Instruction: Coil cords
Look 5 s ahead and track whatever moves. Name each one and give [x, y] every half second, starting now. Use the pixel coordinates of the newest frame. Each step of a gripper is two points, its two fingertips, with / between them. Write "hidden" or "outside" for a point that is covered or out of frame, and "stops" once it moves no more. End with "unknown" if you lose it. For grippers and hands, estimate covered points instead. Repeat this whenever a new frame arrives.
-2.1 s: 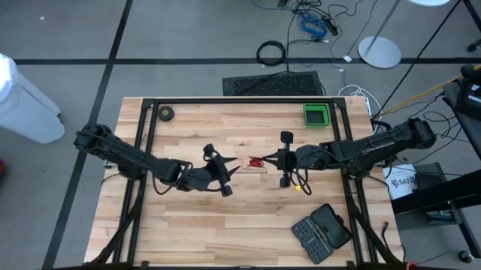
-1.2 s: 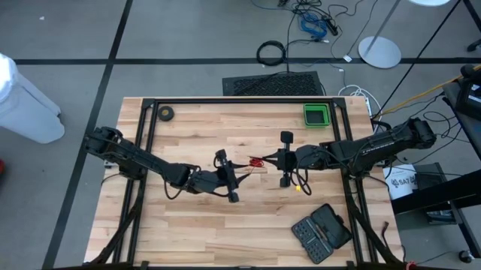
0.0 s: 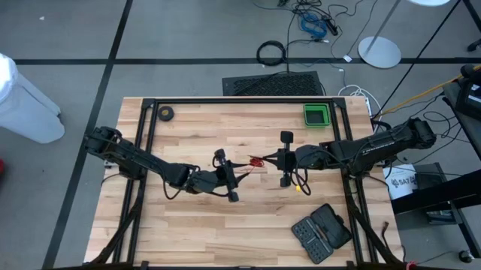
robot's left gripper: [247, 164]/[249, 172] [245, 165]/[248, 173] [247, 168]/[249, 176] [248, 168]/[250, 176] [249, 173]/[249, 174] stops
robot's right gripper: [263, 158]/[263, 158] [262, 162]/[262, 162] [261, 163]/[261, 163] [261, 163]/[261, 163] [261, 163]/[261, 163] [261, 163]/[261, 163] [261, 163]/[261, 163] [261, 163]/[261, 163] [261, 163]/[261, 163] [265, 160]/[265, 156] [269, 169]/[269, 162]

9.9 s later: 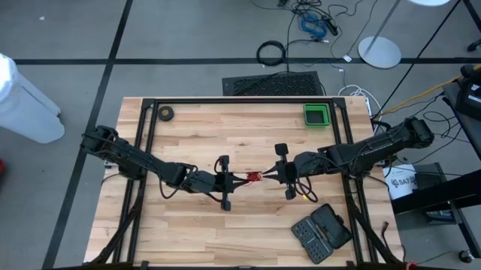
robot's right gripper: [263, 176]/[263, 174] [264, 176]/[264, 175] [263, 177]/[262, 176] [262, 179]/[261, 173] [258, 181]/[256, 175] [256, 181]/[255, 175] [257, 185]/[256, 180] [258, 185]/[256, 180] [263, 188]/[261, 182] [262, 184]/[260, 178] [261, 179]/[260, 173]

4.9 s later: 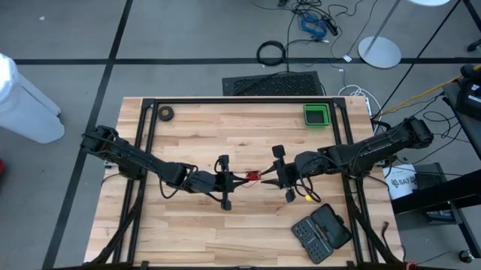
robot's right gripper: [261, 180]/[260, 175] [261, 179]/[260, 173] [260, 178]/[259, 172] [260, 179]/[259, 177] [261, 179]/[260, 177] [261, 181]/[261, 180] [263, 182]/[262, 180] [268, 182]/[267, 180] [268, 184]/[268, 182] [266, 184]/[266, 182] [273, 187]/[272, 183]

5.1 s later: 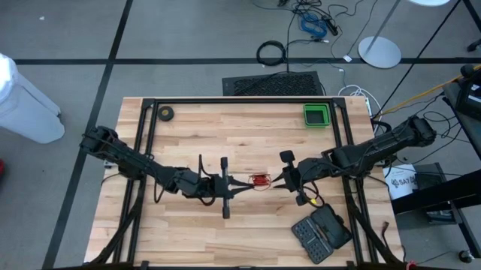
robot's right gripper: [274, 186]/[273, 182] [276, 186]/[275, 182] [273, 189]/[272, 184] [270, 190]/[268, 186] [268, 192]/[266, 188] [268, 188]/[266, 184] [271, 192]/[269, 188] [275, 192]/[274, 188] [283, 191]/[282, 187] [287, 184]/[286, 180] [285, 167]/[284, 163]

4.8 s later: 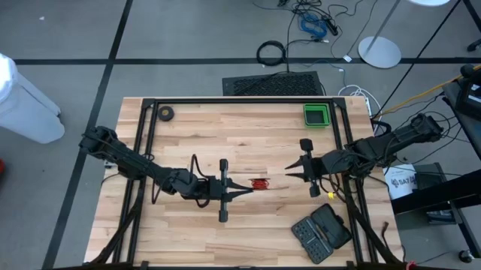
robot's right gripper: [286, 173]/[285, 169] [283, 166]/[283, 161] [274, 183]/[274, 178] [268, 184]/[267, 179] [268, 184]/[267, 179] [278, 187]/[277, 183] [273, 189]/[271, 181] [269, 186]/[268, 178] stops

